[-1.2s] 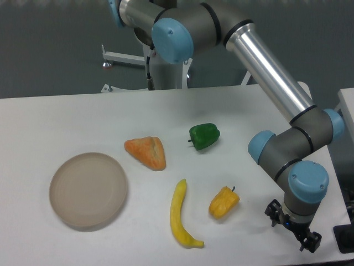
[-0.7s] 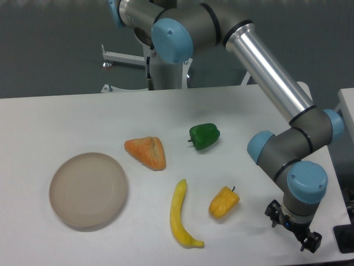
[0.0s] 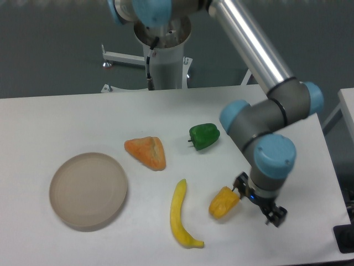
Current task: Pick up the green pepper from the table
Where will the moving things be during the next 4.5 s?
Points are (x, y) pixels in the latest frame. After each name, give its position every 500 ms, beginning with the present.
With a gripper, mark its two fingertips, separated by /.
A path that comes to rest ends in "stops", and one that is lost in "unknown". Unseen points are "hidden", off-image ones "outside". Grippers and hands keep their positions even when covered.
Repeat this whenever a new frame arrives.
gripper: (269, 220)/(245, 197) (226, 178)/(207, 155) (207, 146)/(193, 122) (215, 138)/(202, 115) (219, 142)/(205, 119) (216, 141)/(202, 119) (212, 141)/(198, 119) (210, 142)/(197, 120) (207, 137)/(203, 130) (221, 141)/(216, 134)

